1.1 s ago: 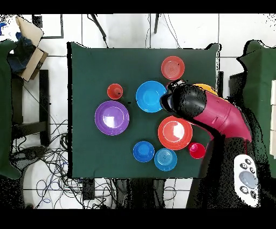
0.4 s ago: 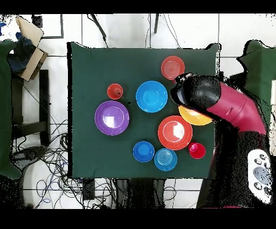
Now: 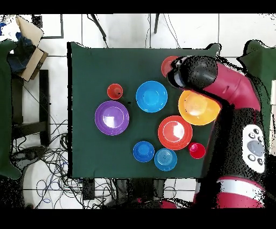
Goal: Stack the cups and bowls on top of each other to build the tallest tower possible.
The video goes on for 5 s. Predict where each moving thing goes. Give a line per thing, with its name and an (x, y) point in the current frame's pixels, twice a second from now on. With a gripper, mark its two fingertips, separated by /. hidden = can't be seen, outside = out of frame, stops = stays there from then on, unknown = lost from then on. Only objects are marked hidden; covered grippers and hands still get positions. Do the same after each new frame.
small purple cup: hidden (183, 71) (182, 64) (180, 59) (178, 57) (172, 59) (171, 65) (171, 70) stops
gripper: (184, 69)/(184, 69) (179, 59)/(179, 59) (177, 53)/(177, 53) (175, 49)/(175, 49) (173, 48)/(173, 48) (167, 51)/(167, 51) (165, 58)/(165, 58) (167, 65)/(167, 65) (167, 66)/(167, 66) (167, 64)/(168, 66) (166, 62)/(171, 68)

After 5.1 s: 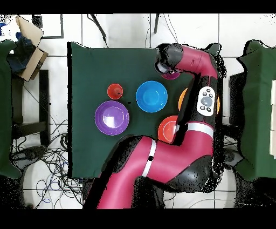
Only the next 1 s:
gripper: (166, 62)/(171, 68) (165, 60)/(171, 66) (170, 55)/(176, 61)

